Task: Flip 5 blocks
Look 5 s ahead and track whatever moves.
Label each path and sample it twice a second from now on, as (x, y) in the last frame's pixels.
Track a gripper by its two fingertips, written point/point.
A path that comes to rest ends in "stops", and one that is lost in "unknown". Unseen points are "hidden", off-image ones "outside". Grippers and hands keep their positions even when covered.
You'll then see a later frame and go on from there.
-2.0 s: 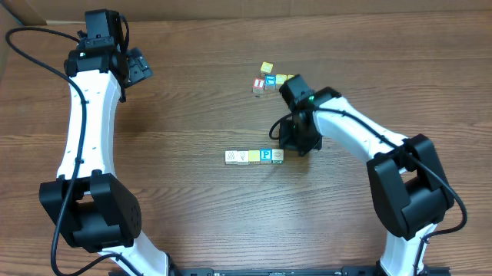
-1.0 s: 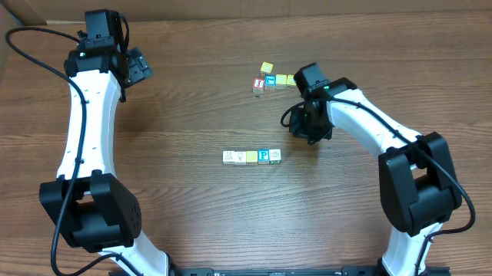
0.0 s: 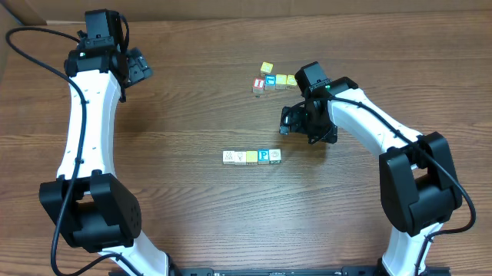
robot's left gripper: (100, 89)/(135, 70) (100, 89)/(135, 70) (100, 89)/(135, 70) (100, 89)/(135, 70) (100, 89)/(135, 70) (134, 71)/(163, 48) (184, 103)/(184, 103) (216, 136)/(216, 136) (216, 126)/(216, 126) stops
robot's right gripper: (284, 132)/(317, 138) (301, 135)/(302, 136) (318, 138)/(318, 138) (317, 137)/(317, 137) (318, 138)/(318, 138) (318, 139)/(319, 139) (313, 136)/(320, 137) (310, 137)/(310, 137) (309, 138)/(310, 138) (310, 141)/(310, 141) (313, 123)/(313, 123)

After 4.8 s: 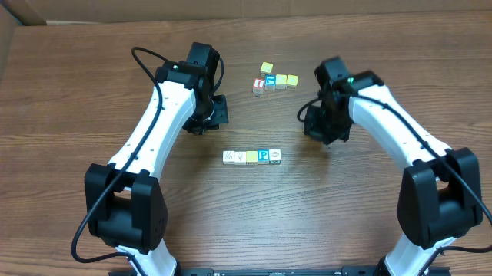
robot's left gripper: (213, 126)/(214, 126) (214, 128)/(215, 128) (207, 126)/(208, 126) (205, 126)/(205, 126) (204, 126)/(204, 126) (204, 126)/(204, 126) (203, 128)/(204, 128) (203, 128)/(203, 128) (202, 129)/(202, 129) (197, 140)/(197, 140) (204, 149)/(204, 149)
robot's right gripper: (313, 137)/(313, 137) (313, 126)/(313, 126) (303, 137)/(303, 137) (303, 137)/(303, 137) (303, 137)/(303, 137) (303, 137)/(303, 137) (304, 136)/(304, 136) (309, 137)/(309, 137) (312, 150)/(312, 150) (306, 146)/(306, 146) (305, 147)/(305, 147)

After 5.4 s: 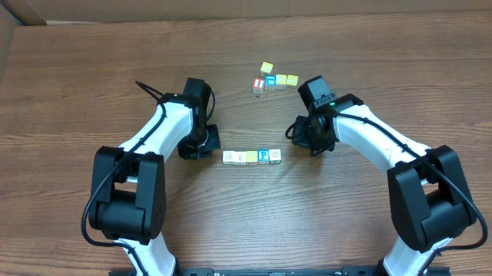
robot's right gripper: (303, 143)/(303, 143) (304, 148)/(304, 148) (298, 148)/(298, 148) (298, 150)/(298, 150) (298, 150)/(298, 150) (297, 150)/(298, 150) (296, 151)/(297, 151) (292, 150)/(292, 150) (289, 152)/(289, 152) (285, 154)/(285, 154) (285, 155)/(285, 155)

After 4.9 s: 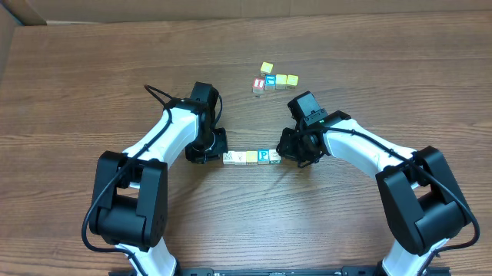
blue letter block: (264, 156) (264, 156) (263, 156) (262, 156) (262, 156) (262, 156) (262, 156) (261, 158) (259, 160) (257, 162) (254, 166)
white block with green side: (275, 156) (275, 156) (275, 156) (274, 156) (274, 156) (274, 156) (274, 156) (272, 158) (270, 162) (268, 165) (263, 172)
robot's left gripper: (216, 158)/(216, 158) (217, 158)/(217, 158) (218, 158)/(218, 158) (218, 156)/(218, 156) (218, 156)/(218, 156) (218, 156)/(218, 156) (218, 156)/(218, 156) (218, 156)/(218, 156) (219, 153)/(219, 153) (217, 151)/(217, 151) (216, 146)/(216, 146)
robot's right gripper: (285, 155)/(285, 155) (285, 156)/(285, 156) (284, 157)/(284, 157) (282, 156)/(282, 156) (282, 156)/(282, 156) (282, 156)/(282, 156) (282, 156)/(282, 156) (281, 156)/(281, 156) (282, 160)/(282, 160) (278, 166)/(278, 166) (270, 178)/(270, 178)

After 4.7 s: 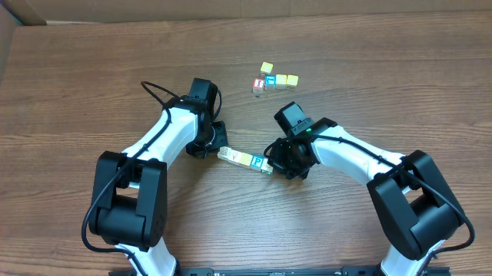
white block with red side: (235, 157) (232, 157) (231, 156) (221, 161) stops
yellow block: (246, 160) (241, 163) (240, 163) (214, 175) (211, 176) stops
blue letter block: (257, 163) (251, 169) (248, 170) (224, 187) stops
white block with green side: (268, 166) (261, 176) (256, 178) (239, 189) stops
robot's left gripper: (216, 149)/(216, 149) (216, 145)/(216, 145) (217, 141)/(217, 141) (221, 140)/(221, 140) (221, 137)/(221, 137) (195, 103)/(195, 103) (178, 140)/(178, 140) (208, 155)/(208, 155) (209, 155)/(209, 155) (213, 159)/(213, 159) (213, 159)/(213, 158)
robot's right gripper: (275, 171)/(275, 171) (267, 181)/(267, 181) (263, 185)/(263, 185) (251, 191)/(251, 191) (250, 197)/(250, 197) (256, 178)/(257, 179) (252, 152)/(263, 153) (253, 143)/(253, 143) (246, 147)/(246, 147) stops

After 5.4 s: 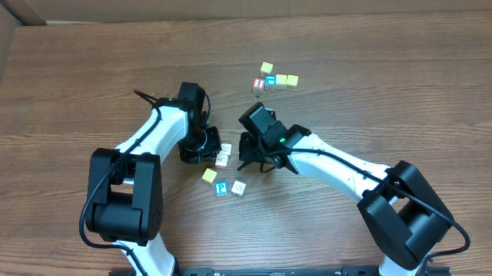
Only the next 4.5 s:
robot's right gripper: (247, 151)/(247, 151) (242, 155)/(242, 155) (237, 160)/(237, 160) (236, 164)/(236, 164) (235, 162)/(235, 162) (236, 159)/(236, 159) (234, 156)/(234, 156) (236, 159)/(236, 159) (234, 159)/(234, 159) (232, 156)/(232, 156)

